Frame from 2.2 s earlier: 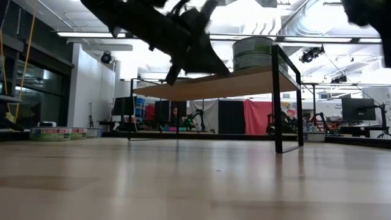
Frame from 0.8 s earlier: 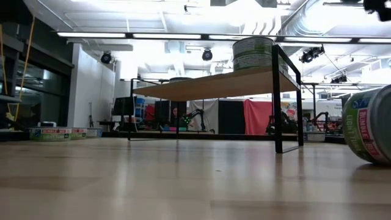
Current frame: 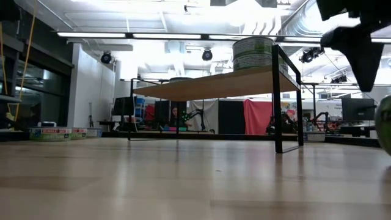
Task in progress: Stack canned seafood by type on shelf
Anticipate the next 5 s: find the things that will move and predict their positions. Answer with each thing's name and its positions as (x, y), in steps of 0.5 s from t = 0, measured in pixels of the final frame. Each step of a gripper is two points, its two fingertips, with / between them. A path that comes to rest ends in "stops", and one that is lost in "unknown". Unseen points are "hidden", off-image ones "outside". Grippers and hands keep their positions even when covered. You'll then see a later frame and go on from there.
green Bumble Bee tuna can: (390, 125) hidden hidden (297, 12) (273, 35) (274, 41) (272, 43) (271, 44) stops
robot's left gripper: outside outside (40, 12)/(40, 12) (86, 21)/(86, 21) (79, 21)/(79, 21) (78, 21)/(78, 21) (100, 12)/(100, 12) outside outside (87, 67)/(87, 67) (62, 118)/(62, 118)
robot's right gripper: outside/(369, 93) outside outside (300, 7)/(305, 15) (269, 30)/(275, 41) (267, 34)/(278, 51) (263, 43)/(277, 57) (276, 34)/(292, 45) outside/(285, 4) (363, 35)/(363, 36) (340, 63)/(340, 63)

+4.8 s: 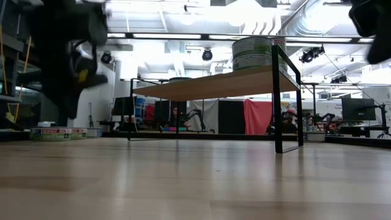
green Bumble Bee tuna can: (51, 134) (56, 134) (85, 138) (83, 144) (75, 147) (75, 147) (82, 147) (80, 123) (101, 118) (113, 120) (123, 121)
robot's left gripper: (70, 111)/(70, 111) (58, 116)/(58, 116) (68, 124)/(68, 124) (85, 105)/(85, 105) (19, 14)/(19, 14) (29, 89)/(29, 89) (43, 118)/(43, 118) (48, 121)/(48, 121) (86, 94)/(86, 94) (113, 62)/(113, 62) (98, 26)/(98, 26)
robot's right gripper: (376, 63)/(376, 63) (324, 48)/(324, 49) (336, 25)/(336, 25) outside outside (166, 119)/(166, 119) (137, 156)/(137, 156) (108, 87)/(108, 87) (95, 71)/(95, 71) (144, 21)/(144, 21) (159, 11)/(160, 13)

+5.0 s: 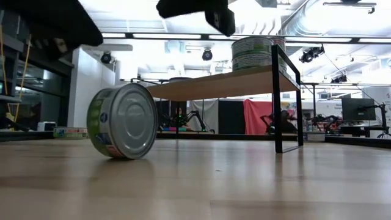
green Bumble Bee tuna can: (123, 121) (134, 122) (139, 123) (144, 122) (151, 100) (272, 7) hidden (252, 26) (252, 28) (252, 31) (252, 32)
robot's left gripper: (98, 26)/(98, 26) (77, 40)/(77, 40) (61, 32)/(61, 32) (58, 33)/(58, 33) (54, 22)/(54, 22) (66, 37)/(66, 37) (83, 44)/(83, 44) (79, 47)/(79, 47) (79, 48)/(79, 48) (79, 48)/(79, 48) (66, 49)/(66, 49)
robot's right gripper: (159, 11)/(160, 13) (136, 47)/(141, 68) (146, 96)/(134, 95) (158, 107)/(145, 106) (150, 78)/(148, 83) outside outside (260, 6)/(265, 19) (260, 16)/(270, 35) (261, 15)/(274, 33) outside

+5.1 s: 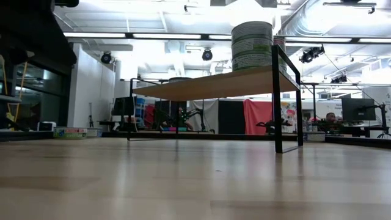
olive green albacore tuna can: hidden hidden (376, 156) (244, 153) (157, 151) (157, 142) (154, 126) (133, 99) (131, 87) (159, 103) (167, 114)
robot's left gripper: (69, 50)/(69, 49) (85, 25)/(85, 25) (87, 8)/(87, 8) (92, 22)/(92, 22) (101, 115)/(101, 115) (106, 138)/(106, 138) (120, 138)/(120, 138) (119, 141)/(119, 141) (132, 127)/(132, 127) (154, 106)/(154, 106) (155, 105)/(155, 105)
robot's right gripper: outside/(379, 5) outside outside (195, 146)/(195, 146) (216, 110)/(216, 110) (223, 169)/(223, 169) (214, 144)/(214, 144) (170, 67)/(170, 67) (149, 49)/(149, 49) (157, 67)/(157, 67) (186, 89)/(186, 89)

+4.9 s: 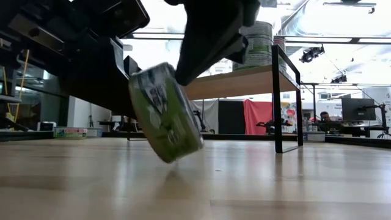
olive green albacore tuna can: (166, 112) (171, 120) (172, 120) (176, 121) (180, 122) (183, 123) (187, 123) (197, 123) (239, 45) (345, 32) (326, 25)
robot's left gripper: (154, 106)/(154, 106) (159, 98)/(159, 98) (133, 117)/(132, 117) (62, 59)/(62, 59) (41, 51)/(41, 51) (38, 54)/(38, 54) (29, 56)/(28, 56) (29, 56)/(28, 56) (30, 56)/(30, 56) (46, 55)/(46, 55) (97, 46)/(97, 46)
robot's right gripper: (178, 84)/(178, 84) (205, 97)/(205, 97) (237, 65)/(237, 65) outside (163, 6)/(163, 6) (186, 42)/(202, 49) (169, 71)/(210, 86) (177, 105)/(214, 113) (213, 25)/(226, 36) outside (326, 16)/(331, 23)

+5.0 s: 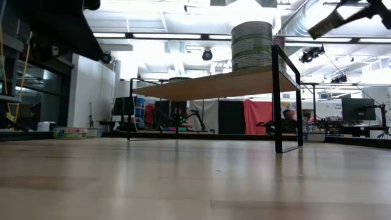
olive green albacore tuna can: (326, 25) (327, 38) (309, 32) (283, 43) hidden (231, 60) (235, 59) (235, 64) (233, 67) (236, 68) (232, 67)
robot's left gripper: (97, 46)/(97, 46) (126, 34)/(126, 33) (140, 33)/(140, 33) (143, 45)/(143, 45) (134, 56)/(134, 56) (134, 56)/(134, 56) (135, 57)/(135, 57) (134, 57)/(134, 57) (133, 58)/(133, 58) (130, 58)/(130, 58) (128, 58)/(128, 58)
robot's right gripper: (326, 16)/(331, 23) (331, 29)/(335, 36) (316, 22)/(320, 29) (279, 45)/(282, 51) (263, 55)/(265, 60) (239, 59)/(240, 65) (247, 50)/(246, 58) (243, 59)/(244, 67) (242, 58)/(245, 73) (243, 59)/(245, 74) (240, 53)/(242, 70)

